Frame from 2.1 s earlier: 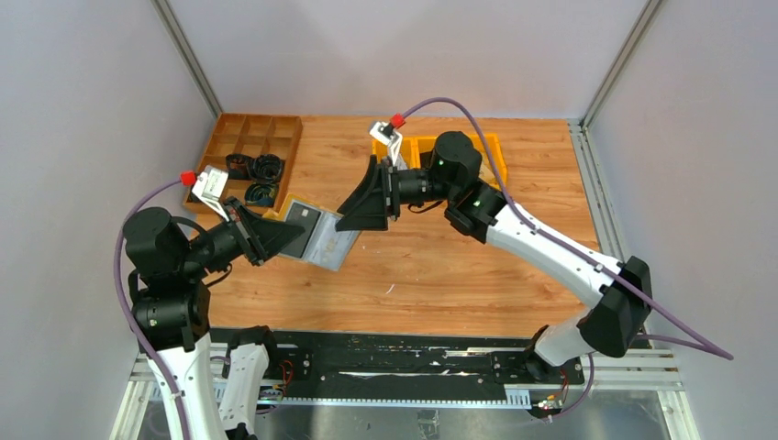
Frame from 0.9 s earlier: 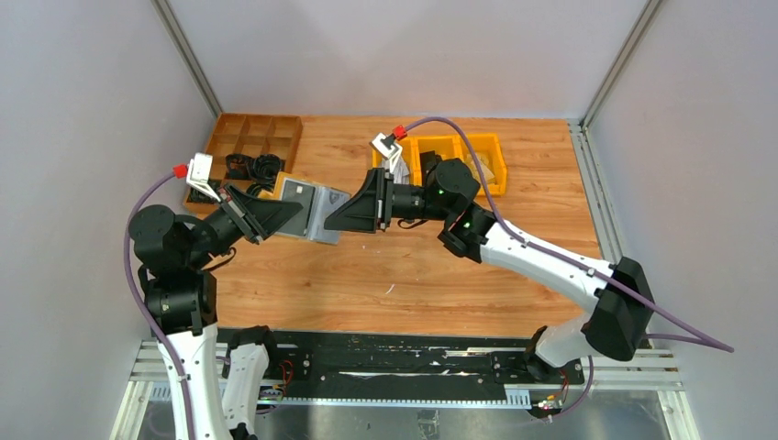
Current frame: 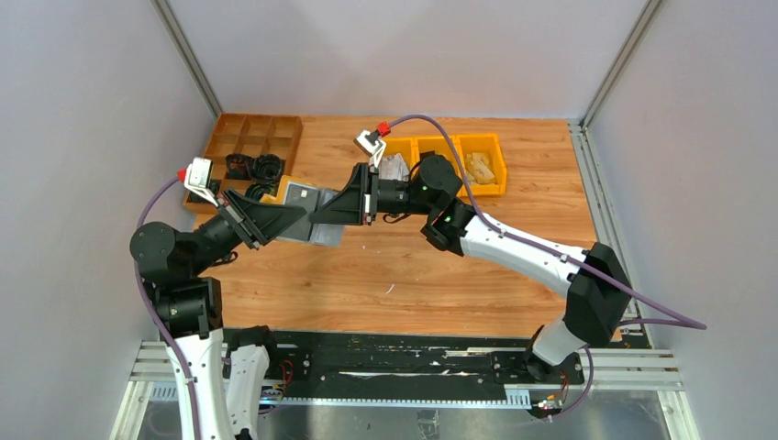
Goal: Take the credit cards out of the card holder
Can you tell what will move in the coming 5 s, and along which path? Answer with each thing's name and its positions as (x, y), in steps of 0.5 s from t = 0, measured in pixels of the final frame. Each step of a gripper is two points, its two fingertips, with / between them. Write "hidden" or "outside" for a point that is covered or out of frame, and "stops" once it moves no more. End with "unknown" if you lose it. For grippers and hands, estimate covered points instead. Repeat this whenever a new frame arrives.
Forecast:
black credit card: (300, 212) (303, 215) (305, 218) (307, 219) (310, 220) stops
robot's right gripper: (310, 217)/(310, 217) (313, 220)/(313, 220) (320, 223)/(320, 223) (321, 220)/(321, 220) (326, 223)/(326, 223) (327, 221)/(327, 221) (327, 216)/(325, 216) (326, 216)/(326, 216) stops

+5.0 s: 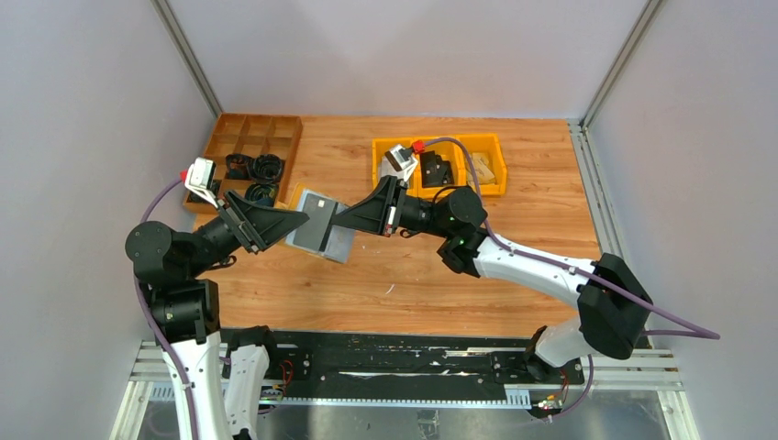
yellow card holder with grey sleeves: (319, 224) (317, 222) (314, 217) (314, 216) (314, 216) (313, 213) (308, 206) (303, 207) (299, 261) (298, 302) (309, 314)
black credit card: (315, 222) (314, 222) (313, 218) (314, 217) (319, 218) (326, 219) (334, 219) (340, 219) (327, 220) (335, 213) (395, 184)
robot's left gripper: (304, 211)/(306, 211) (305, 211)/(305, 211) (303, 207)/(303, 207) (302, 205)/(303, 205) (301, 203)/(301, 203) (300, 200)/(301, 200) (299, 195)/(300, 195) (297, 189)/(297, 189) (297, 197)/(300, 199) (299, 206)/(300, 206) (282, 209)/(305, 226)
robot's right gripper: (331, 219)/(331, 219) (331, 219)/(331, 219) (320, 228)/(320, 228) (324, 227)/(323, 227) (327, 229)/(327, 229) (334, 232)/(334, 232) (342, 229)/(342, 229) (348, 227)/(348, 227) (333, 224)/(333, 224) (325, 231)/(325, 231) (417, 164)/(417, 164)

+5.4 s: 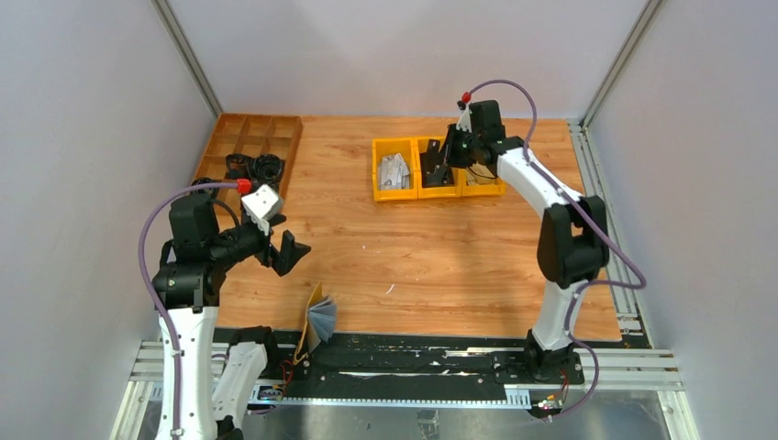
yellow card holder with grey sleeves: (316, 322) (316, 322) (316, 322) (316, 322) (316, 322) (316, 324) (315, 319) (326, 246) (345, 225) (323, 220) (304, 223)
robot's left gripper: (284, 217)/(310, 245) (284, 228)/(309, 257) (277, 230)/(301, 261) (261, 210)/(295, 228) (259, 210)/(294, 225) (261, 211)/(295, 226) (261, 210)/(295, 225) (251, 178)/(291, 195) (287, 204)/(315, 224) (287, 205)/(320, 235) (285, 205)/(318, 237)
robot's right gripper: (435, 161)/(435, 161) (437, 163)/(437, 163) (424, 172)/(443, 169) (345, 284)/(342, 251) (324, 305)/(312, 273) (324, 311)/(311, 284) (314, 308)/(314, 307) (332, 248)/(333, 247) (355, 218)/(356, 218) (328, 210)/(329, 210) (317, 226)/(318, 225)

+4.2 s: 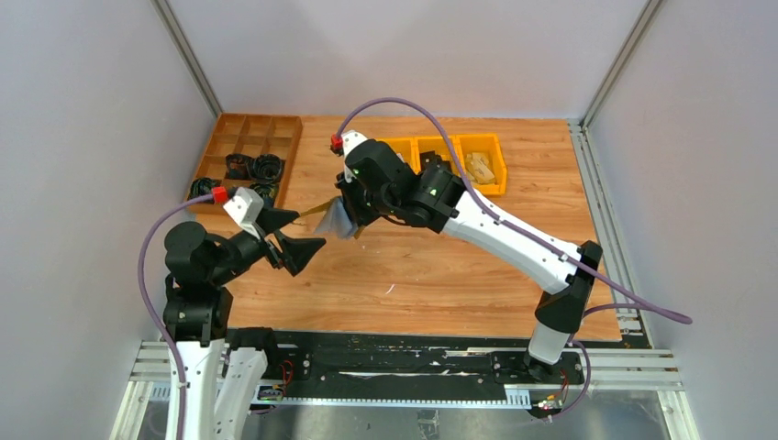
yellow card holder with grey sleeves: (336, 219) (316, 221) (298, 224) (289, 228) (295, 233) (301, 241) (315, 251) (332, 262) (334, 263) (325, 253) (329, 255)
robot's left gripper: (299, 212)/(325, 238) (278, 198)/(314, 226) (299, 219)/(326, 256) (274, 211)/(311, 242) (262, 213)/(302, 243) (251, 207)/(293, 230) (285, 224)/(308, 249) (313, 243)/(324, 265) (317, 248)/(327, 274) (319, 254)/(326, 277) (317, 253)/(322, 268)
robot's right gripper: (345, 212)/(345, 211) (320, 219)/(320, 219) (308, 226)/(309, 226) (299, 225)/(300, 225) (314, 228)/(314, 227) (318, 245)/(318, 244) (331, 255)/(331, 255) (345, 265)/(345, 264) (347, 260)/(347, 260) (344, 251)/(344, 250) (344, 250)/(345, 250)

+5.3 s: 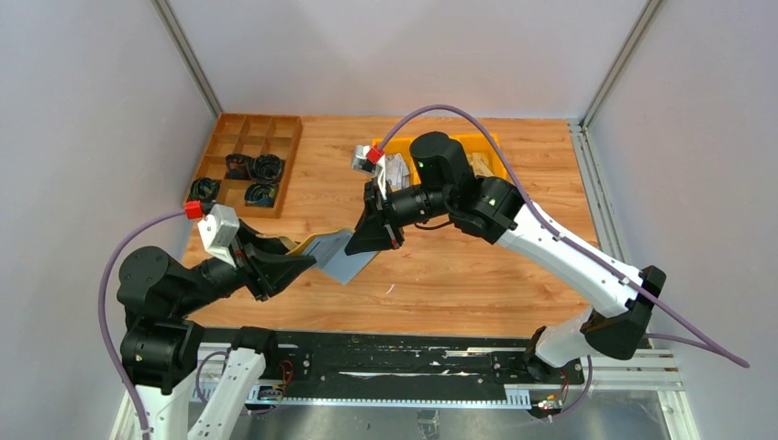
yellow card holder with grey sleeves: (332, 254) (333, 254) (337, 255) (344, 262) (344, 271) (346, 270) (328, 254) (328, 250) (329, 248) (325, 245) (320, 240)
robot's left gripper: (309, 243)/(315, 255) (307, 242)/(312, 250) (316, 245)/(317, 245) (318, 244)/(321, 251) (321, 247)/(322, 252) (320, 250)/(320, 250) (303, 230)/(303, 230) (309, 229)/(309, 230) (311, 233)/(312, 233) (306, 230)/(306, 230) (305, 226)/(305, 226)
robot's right gripper: (346, 248)/(346, 247) (346, 249)/(346, 248) (344, 261)/(341, 244) (333, 254)/(333, 254) (340, 265)/(340, 265) (341, 265)/(341, 265) (343, 276)/(337, 263) (337, 255)/(337, 255) (334, 250)/(335, 250) (333, 248)/(333, 247) (321, 240)/(321, 239)

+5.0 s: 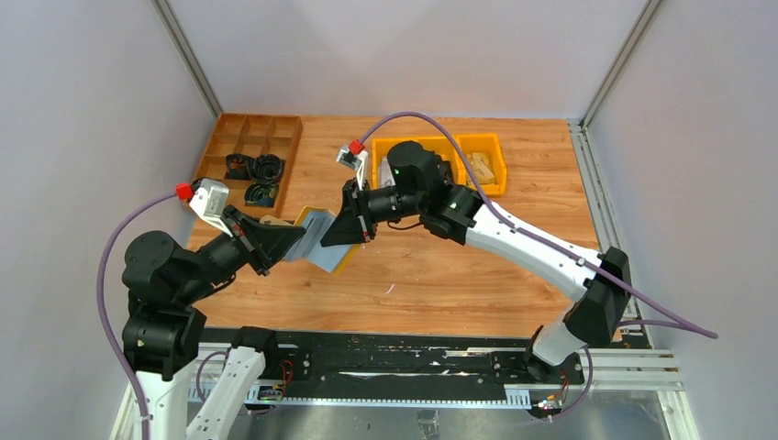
yellow card holder with grey sleeves: (320, 239) (323, 241) (314, 237) (318, 237) (321, 236) (321, 235) (321, 233) (327, 241) (334, 244) (330, 240) (312, 214)
robot's left gripper: (304, 225)/(304, 226) (311, 230)/(311, 230) (284, 215)/(285, 216) (293, 225)/(308, 237) (313, 224)/(316, 227) (312, 227)/(313, 227) (314, 233)/(314, 234) (318, 233)/(322, 241) (329, 242)/(330, 244) (329, 242)/(329, 243) (308, 210)/(309, 210)
robot's right gripper: (322, 240)/(322, 239) (321, 238)/(322, 237) (320, 238)/(320, 238) (328, 243)/(328, 242) (333, 247)/(333, 246) (366, 236)/(363, 210) (356, 241)/(348, 214) (341, 245)/(341, 245) (351, 253)/(351, 252) (358, 259)/(354, 238) (352, 205)/(359, 190)

